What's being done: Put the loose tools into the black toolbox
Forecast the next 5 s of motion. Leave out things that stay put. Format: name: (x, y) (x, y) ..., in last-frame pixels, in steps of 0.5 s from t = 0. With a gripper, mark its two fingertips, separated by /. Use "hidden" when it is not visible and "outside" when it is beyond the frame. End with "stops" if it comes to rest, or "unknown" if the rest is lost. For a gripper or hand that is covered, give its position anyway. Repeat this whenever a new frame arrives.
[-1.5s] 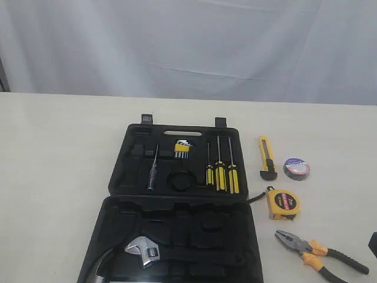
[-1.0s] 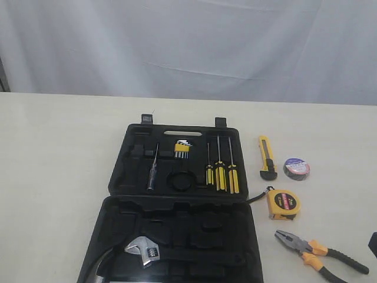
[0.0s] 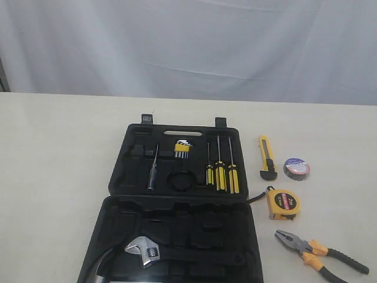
black robot gripper: outside outside (272, 143)/(276, 144) (268, 151)/(278, 152) (265, 152)/(288, 152) (262, 153)/(290, 153) (259, 155)/(286, 156) (256, 161)/(282, 162) (254, 164)/(280, 165) (256, 166)/(279, 166) (261, 163)/(275, 163)

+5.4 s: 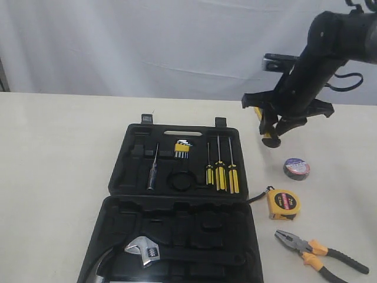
yellow utility knife: (266, 126) (138, 129) (129, 149) (127, 160) (130, 165) stops
black robot gripper: (262, 134)/(277, 136) (127, 139)/(142, 143) (118, 158)/(130, 163) (117, 169)/(128, 175) (118, 173)/(130, 179) (117, 173)/(132, 178) (114, 172)/(137, 177) (123, 178)/(134, 181) (130, 165)/(134, 166) (133, 149)/(137, 150) (132, 160)/(136, 161)

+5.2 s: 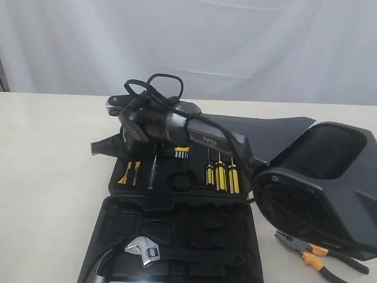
black robot gripper: (131, 164)/(135, 165) (137, 137)/(141, 138) (155, 107)/(160, 107) (240, 107)/(245, 108) (311, 160)/(316, 162) (307, 158)/(312, 159) (303, 155)/(308, 156) (287, 158)/(312, 159) (280, 165)/(311, 166) (280, 164)/(317, 167) (284, 166)/(321, 171)

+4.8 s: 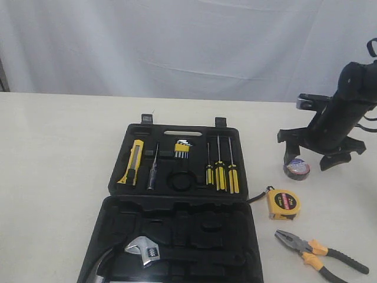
electrical tape roll: (296, 169) (296, 169) (297, 169) (298, 164) (279, 163) (230, 170) (180, 177) (178, 177) (181, 180) stops
black robot gripper: (286, 165)/(322, 170) (282, 167)/(318, 172) (282, 171)/(317, 175) (284, 167)/(315, 171) (267, 165)/(293, 167) (218, 172)/(244, 170) (169, 178)/(195, 173) (167, 177)/(193, 173) (170, 181)/(197, 176) (169, 153)/(193, 150) (175, 154)/(185, 153)

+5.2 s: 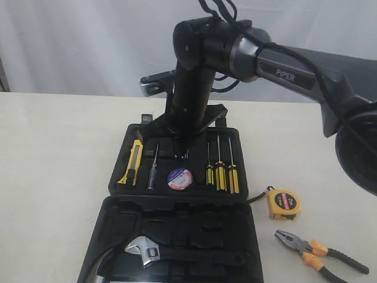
black robot gripper: (178, 156)/(182, 156) (183, 176)/(187, 176) (183, 174)/(187, 173) (183, 172)/(187, 171) (187, 172)/(191, 172) (181, 180)/(185, 179) (177, 178)/(181, 177) (179, 153)/(183, 153) (243, 142)/(248, 142) (279, 168)/(295, 169) (275, 187)/(305, 188)

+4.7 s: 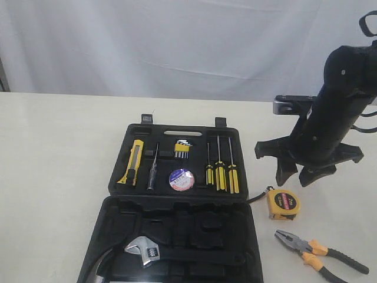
yellow tape measure: (283, 205) (283, 205) (283, 205) (283, 205) (283, 205) (283, 201) (259, 193) (194, 188) (130, 184) (110, 204) (118, 209)
black robot gripper: (279, 186)/(303, 187) (272, 188)/(306, 189) (263, 202)/(307, 202) (261, 205)/(304, 203) (262, 207)/(301, 205) (266, 203)/(301, 202) (241, 195)/(277, 194) (175, 190)/(215, 191) (108, 186)/(153, 187) (90, 207)/(132, 206) (97, 213)/(139, 211)

